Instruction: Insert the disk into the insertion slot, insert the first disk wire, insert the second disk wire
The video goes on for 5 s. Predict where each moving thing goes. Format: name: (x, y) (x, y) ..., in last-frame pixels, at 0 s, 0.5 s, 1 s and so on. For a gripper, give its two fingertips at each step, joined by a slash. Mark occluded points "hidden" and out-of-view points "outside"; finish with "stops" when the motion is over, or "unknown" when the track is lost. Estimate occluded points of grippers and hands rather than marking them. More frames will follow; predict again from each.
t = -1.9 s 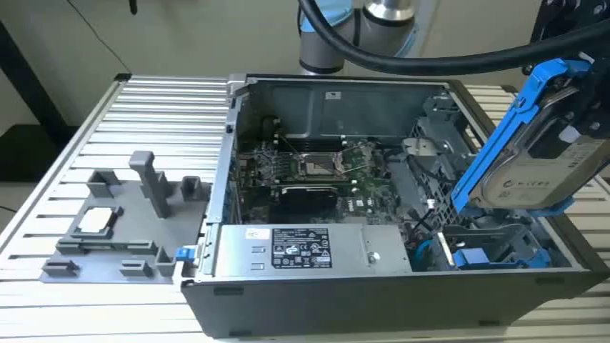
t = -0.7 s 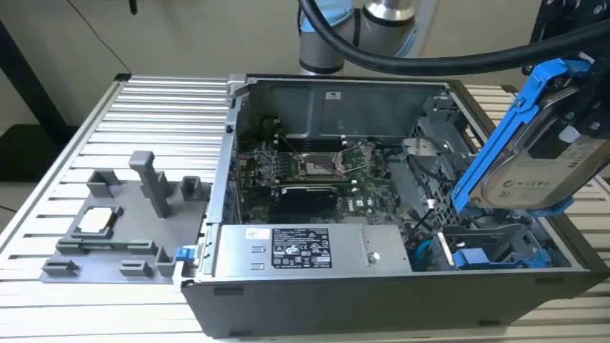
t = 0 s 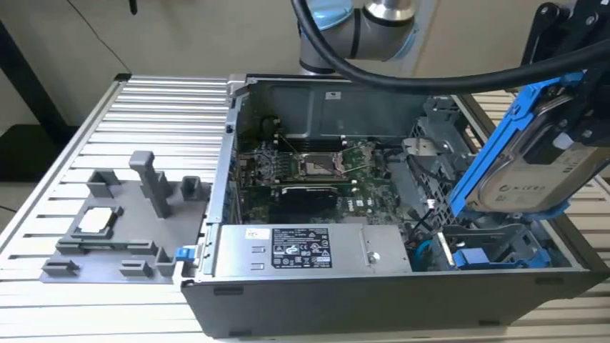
hard disk in blue caddy: (542, 154) (539, 159) (536, 164) (533, 167) (530, 170) (528, 174) (525, 180) (522, 184) (520, 188) (518, 191) (516, 194)
gripper: (522, 141)/(537, 158) (518, 147)/(533, 165) (517, 152)/(531, 170) (515, 156)/(529, 174) (513, 159)/(527, 177) (511, 162)/(525, 179) (510, 167)/(523, 184) (509, 173)/(522, 190) (508, 178)/(521, 196) (509, 181)/(522, 199) (507, 183)/(519, 201)

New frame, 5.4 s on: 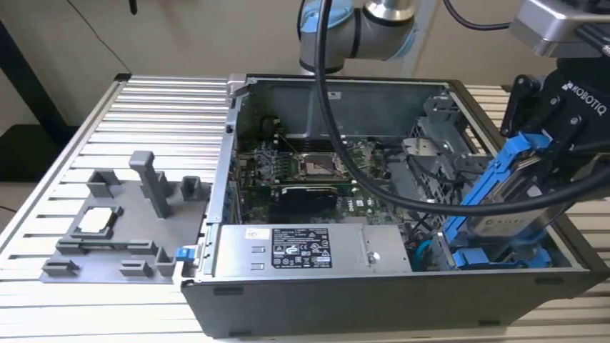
hard disk in blue caddy: (515, 196) (514, 198) (513, 200) (511, 203) (508, 208) (506, 212) (502, 216) (499, 220) (498, 223) (491, 232) (480, 247)
gripper: (504, 183)/(516, 200) (504, 184)/(516, 201) (505, 186)/(517, 203) (503, 189)/(514, 206) (500, 194)/(511, 211) (496, 199)/(506, 216) (492, 204)/(502, 221) (488, 209)/(498, 225) (485, 213)/(494, 229) (484, 213)/(494, 230) (483, 207)/(498, 234)

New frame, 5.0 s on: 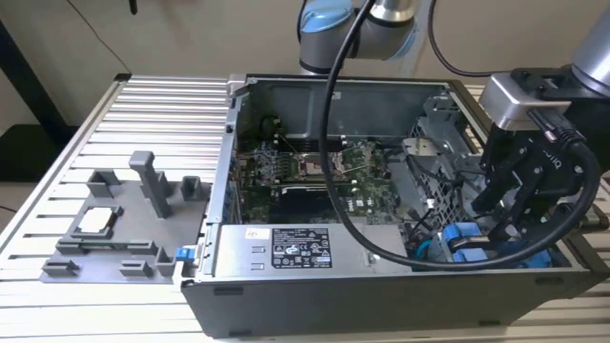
gripper: (483, 207)/(498, 234) (488, 201)/(505, 228) (494, 192)/(512, 219) (500, 189)/(518, 216) (501, 181)/(518, 208) (502, 177)/(518, 203) (503, 176)/(520, 202) (508, 175)/(525, 201) (508, 174)/(526, 200) stops

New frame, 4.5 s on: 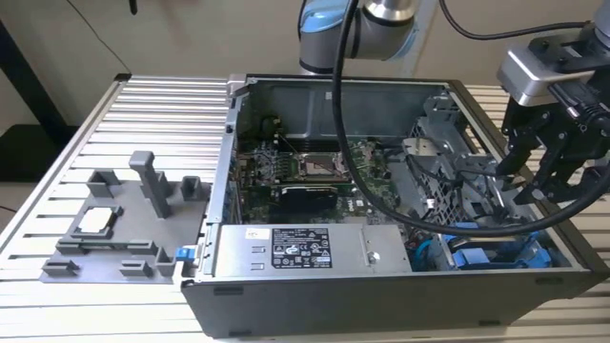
gripper: (506, 171)/(523, 197) (505, 171)/(522, 197) (506, 170)/(524, 196) (507, 170)/(525, 195) (505, 170)/(522, 195) (504, 170)/(522, 195) (508, 177)/(516, 189) (510, 180)/(514, 186) (511, 182)/(515, 188) (513, 185)/(518, 191) (517, 188)/(521, 195)

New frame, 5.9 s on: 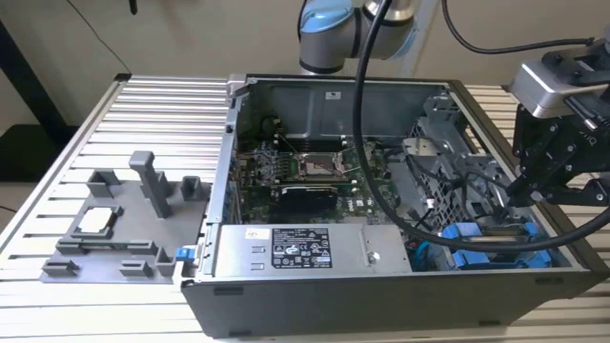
gripper: (517, 193)/(522, 199) (517, 194)/(522, 200) (515, 196)/(520, 202) (513, 199)/(517, 206) (513, 202)/(517, 208) (516, 205)/(520, 211) (515, 207)/(519, 214) (514, 211)/(519, 218) stops

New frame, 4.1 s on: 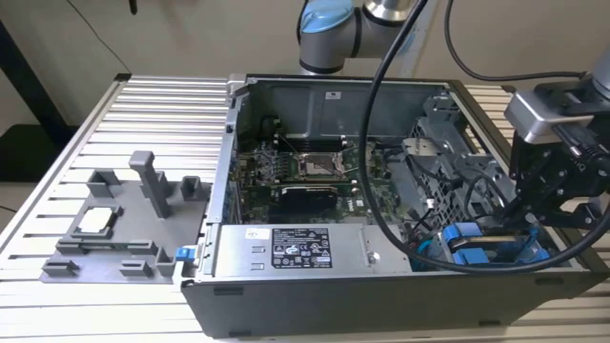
gripper: (513, 214)/(517, 221) (512, 214)/(516, 220) (511, 214)/(515, 221) (509, 216)/(513, 222) (507, 218)/(511, 225) (505, 221)/(509, 228) (503, 223)/(507, 230) (503, 222)/(508, 229) (511, 209)/(519, 221) (521, 198)/(530, 210) (526, 193)/(534, 205)

